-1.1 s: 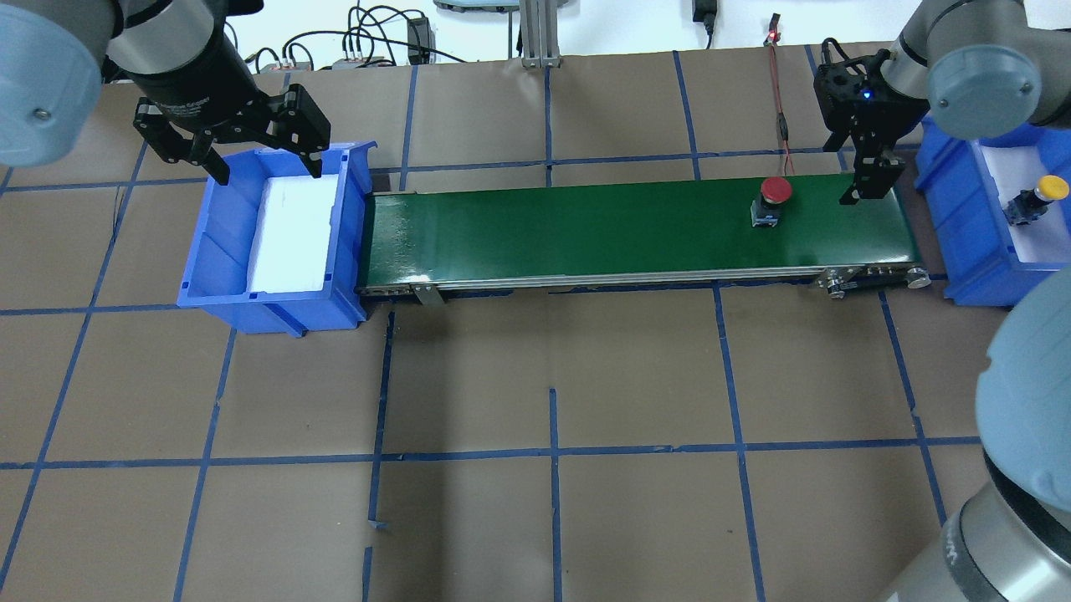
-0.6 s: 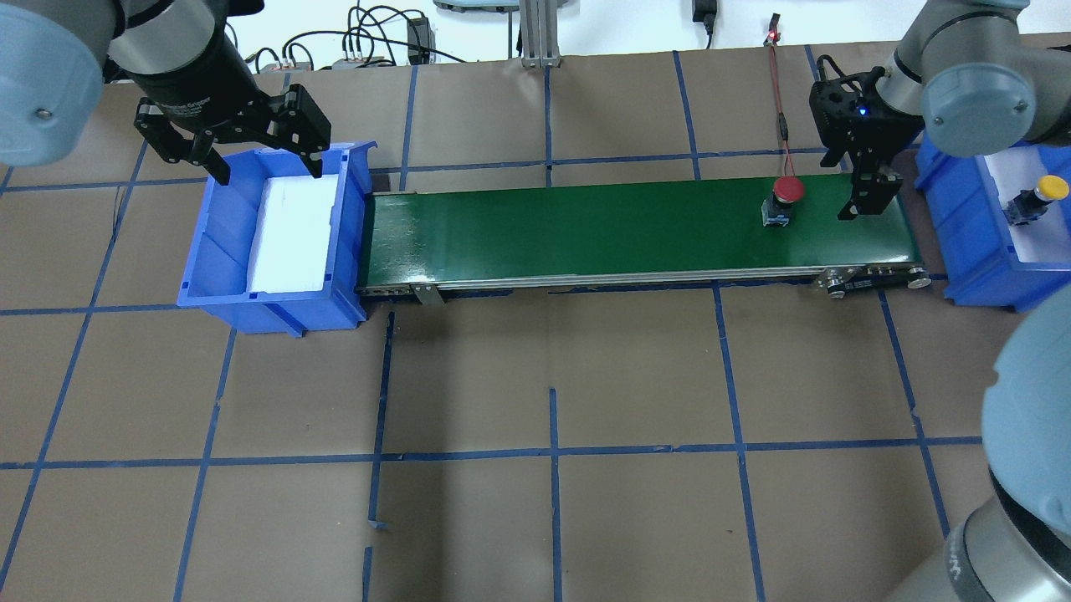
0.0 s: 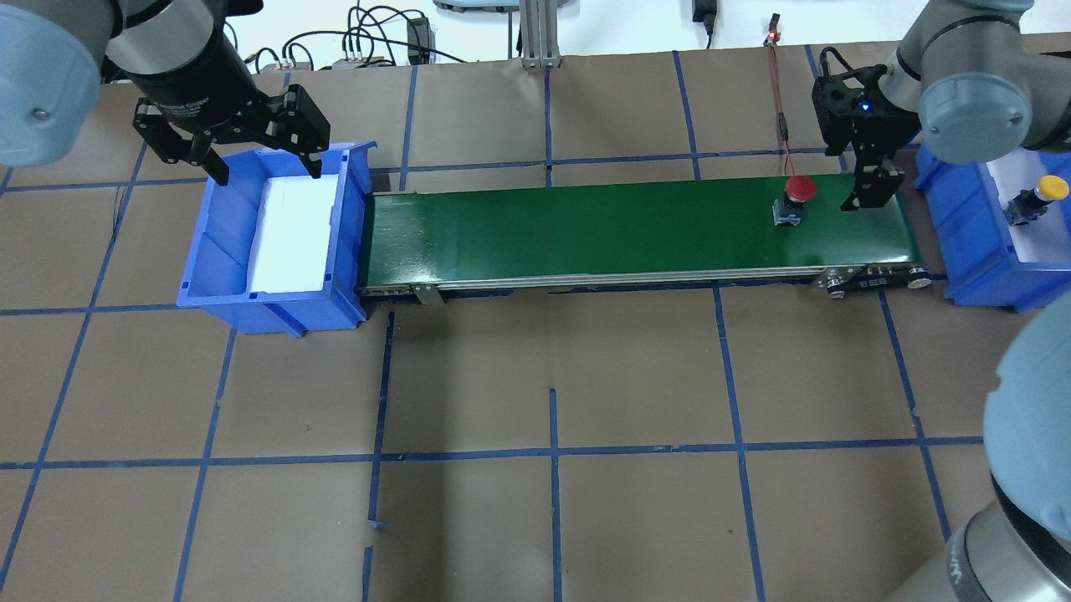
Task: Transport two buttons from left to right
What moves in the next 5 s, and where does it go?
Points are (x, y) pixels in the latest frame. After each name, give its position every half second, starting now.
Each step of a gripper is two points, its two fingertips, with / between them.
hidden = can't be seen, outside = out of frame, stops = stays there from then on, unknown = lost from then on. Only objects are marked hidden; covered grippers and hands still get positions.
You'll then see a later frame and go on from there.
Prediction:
red push button: (793, 201) (803, 200) (812, 199) (822, 198) (831, 196) (837, 188) (902, 178) (983, 168) (1035, 166) (1017, 184) (1011, 195)
robot's right gripper: (846, 208)/(832, 157) (843, 211)/(830, 160) (844, 214)/(830, 164) (840, 221)/(825, 172) (839, 222)/(824, 173) (837, 211)/(828, 181) (881, 170)/(874, 145) (1022, 140)/(1012, 112) (1026, 195)/(1016, 170) (1002, 208)/(992, 183) (1009, 216)/(989, 166)

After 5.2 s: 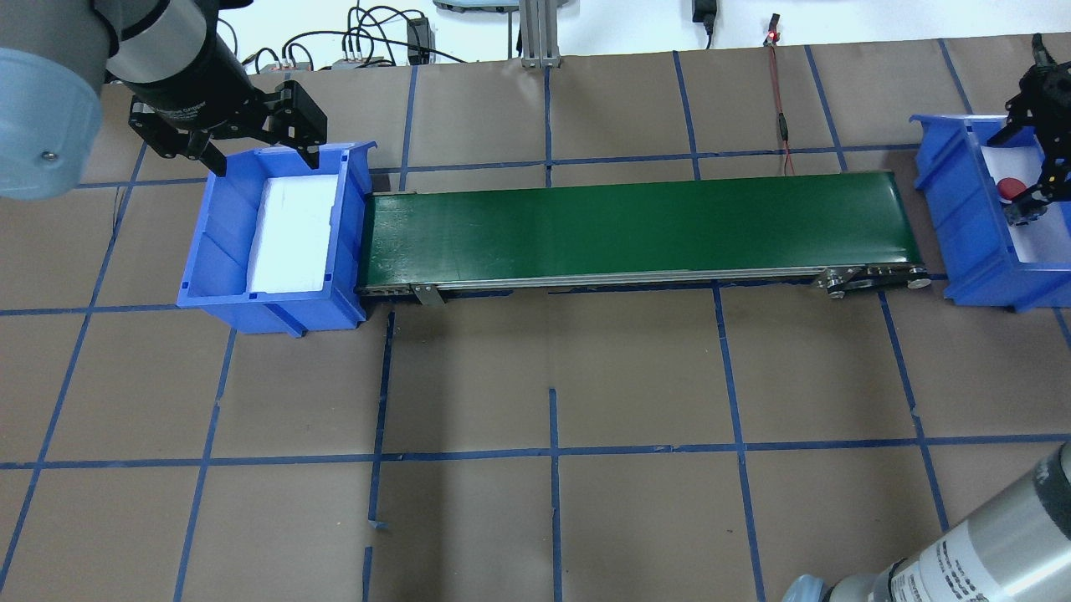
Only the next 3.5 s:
robot's left gripper: (228, 168)/(313, 160) (231, 182)/(315, 175) (238, 209)/(321, 202) (233, 204)/(317, 197) (237, 196)/(320, 189) (234, 196)/(318, 190) stops
robot's right gripper: (1017, 198)/(995, 144) (1003, 153)/(996, 93) (862, 145)/(879, 89) (716, 157)/(764, 111) (709, 153)/(779, 124) (706, 151)/(784, 136) (705, 155)/(783, 141) (701, 160)/(777, 145)

